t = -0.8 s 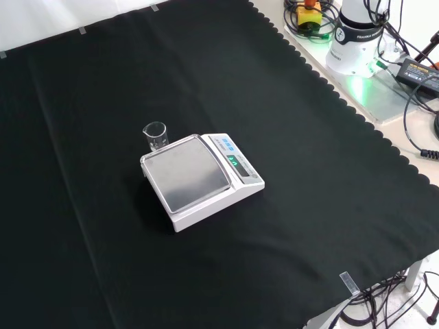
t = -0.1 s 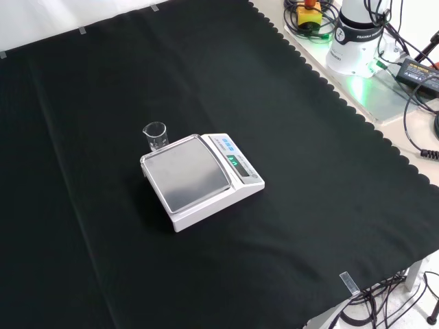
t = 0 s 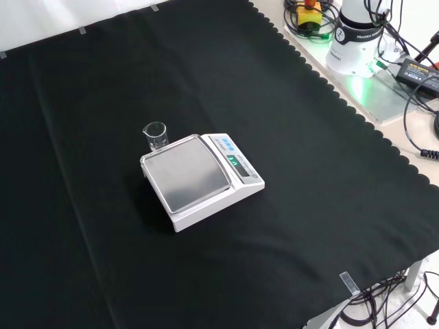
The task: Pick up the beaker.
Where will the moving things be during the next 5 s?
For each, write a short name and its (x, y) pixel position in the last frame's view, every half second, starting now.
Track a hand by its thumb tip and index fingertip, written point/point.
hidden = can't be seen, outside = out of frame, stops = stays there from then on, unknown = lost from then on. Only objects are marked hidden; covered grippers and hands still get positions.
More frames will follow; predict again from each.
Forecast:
white robot hand: outside outside outside outside (167, 45)/(102, 36) (167, 63)/(104, 60) (168, 87)/(107, 89) (169, 107)/(111, 114) (174, 117)/(118, 125) (178, 126)/(126, 136) (178, 128)/(134, 136)

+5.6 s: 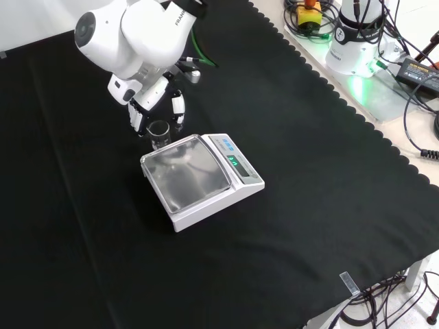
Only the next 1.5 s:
clear glass beaker: (160, 136) (157, 130) (155, 125) (153, 122)
white robot hand: (178, 130)/(144, 136) (175, 125)/(141, 130) (172, 121)/(138, 123) (170, 119)/(136, 119)

